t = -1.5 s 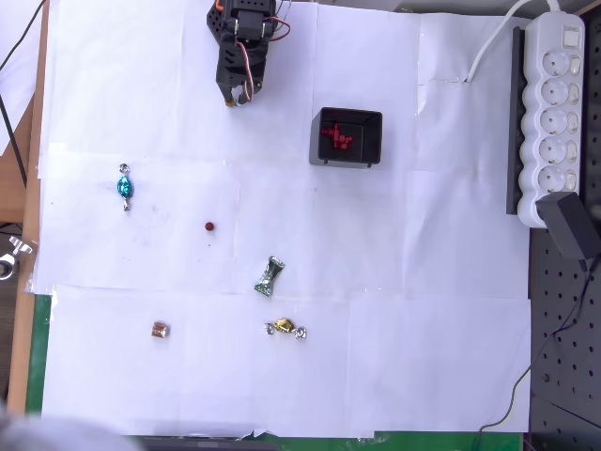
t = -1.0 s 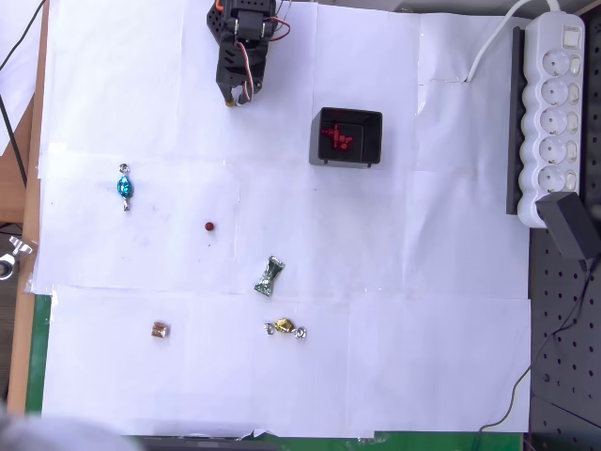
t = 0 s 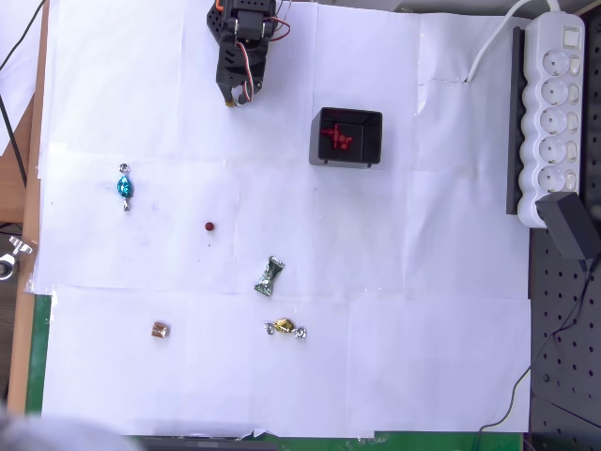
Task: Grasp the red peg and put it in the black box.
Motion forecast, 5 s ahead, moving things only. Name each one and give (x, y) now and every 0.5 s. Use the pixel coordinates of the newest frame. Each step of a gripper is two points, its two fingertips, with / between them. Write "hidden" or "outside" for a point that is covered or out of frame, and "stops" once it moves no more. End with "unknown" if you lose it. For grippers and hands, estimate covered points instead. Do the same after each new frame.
black robot gripper: (230, 104)/(239, 103) (230, 104)/(239, 103) (230, 104)/(239, 103) (230, 104)/(239, 103) (232, 107)/(241, 106) (240, 120)/(250, 119) (242, 139)/(251, 138) (219, 181)/(228, 181) (206, 201)/(214, 202) (216, 196)/(224, 197) (218, 196)/(226, 196)

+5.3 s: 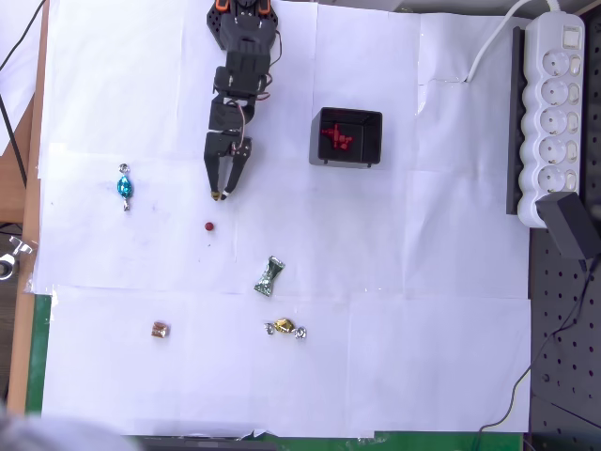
black robot gripper: (216, 198)/(224, 198) (208, 204)/(228, 208) (202, 213)/(231, 219) (199, 222)/(231, 228) (198, 226)/(230, 232) (196, 228)/(228, 233) (196, 228)/(228, 234) (196, 227)/(228, 233) (196, 227)/(224, 232) (194, 227)/(215, 232) (193, 228)/(206, 231)

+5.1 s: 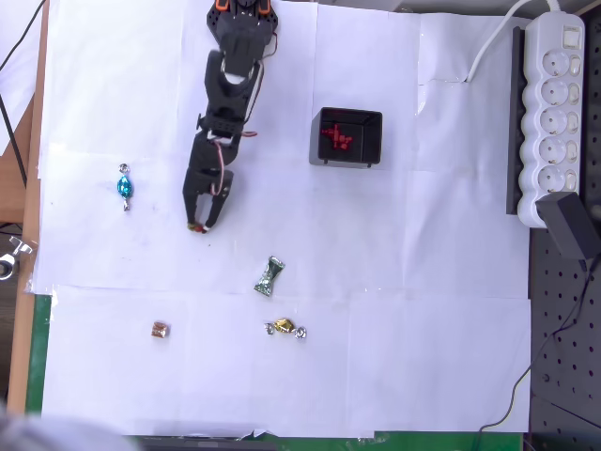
red peg: (198, 228) (267, 192) (336, 157) (346, 147) (340, 145) (334, 142) stops
black robot gripper: (193, 228)/(205, 231) (260, 194)/(274, 197) (327, 159)/(343, 162) (340, 149)/(371, 149) (339, 145)/(388, 141) (339, 141)/(405, 133) (310, 141)/(362, 135) (273, 142)/(303, 139) (237, 144)/(244, 143) (234, 111)/(242, 109) (236, 105)/(245, 103)

